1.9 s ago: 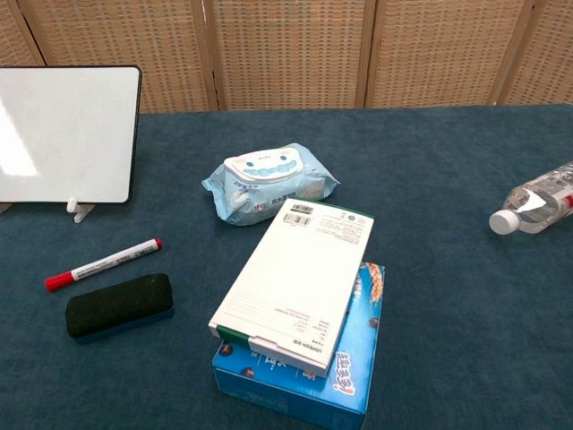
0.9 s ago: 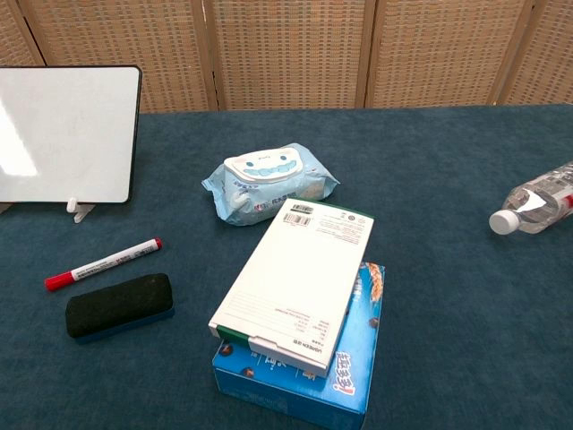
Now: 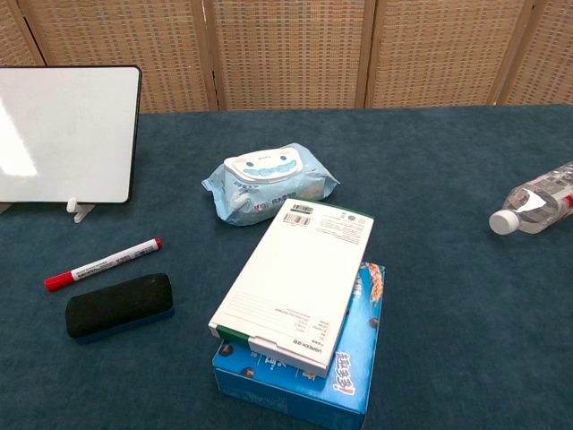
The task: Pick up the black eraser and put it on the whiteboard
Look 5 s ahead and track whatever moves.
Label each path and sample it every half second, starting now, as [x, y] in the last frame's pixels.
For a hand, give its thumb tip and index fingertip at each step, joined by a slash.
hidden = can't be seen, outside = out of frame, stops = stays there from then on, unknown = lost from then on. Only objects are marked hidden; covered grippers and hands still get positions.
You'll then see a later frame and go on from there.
black eraser: [120, 307] [120, 307] [120, 307] [120, 307] [120, 307] [120, 307] [120, 307] [120, 307] [120, 303] [122, 293] [103, 241]
five-fingered robot hand: outside [21, 299]/[45, 221] [56, 297]/[81, 231] [67, 315]/[90, 252] [81, 325]/[97, 263] [98, 332]/[110, 272] [116, 331]/[125, 273] [123, 326]/[132, 276] [124, 318]/[132, 276] [126, 306]/[133, 267] [107, 254]/[114, 217]

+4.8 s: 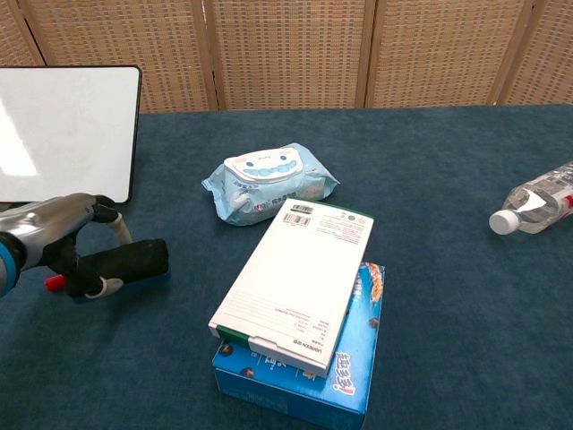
black eraser: [117, 270] [75, 184] [48, 110] [46, 89] [47, 94] [51, 111] [57, 116] [61, 118] [58, 121] stops
five-fingered robot hand: [121, 283]/[128, 245] [79, 198]/[85, 161] [53, 124]/[57, 86] [48, 106]/[58, 69] [46, 112]/[60, 76] [48, 128]/[62, 93] [54, 132]/[67, 99] [59, 133]/[71, 99] [57, 136]/[68, 103] [55, 138]/[67, 102] [52, 139]/[63, 80]

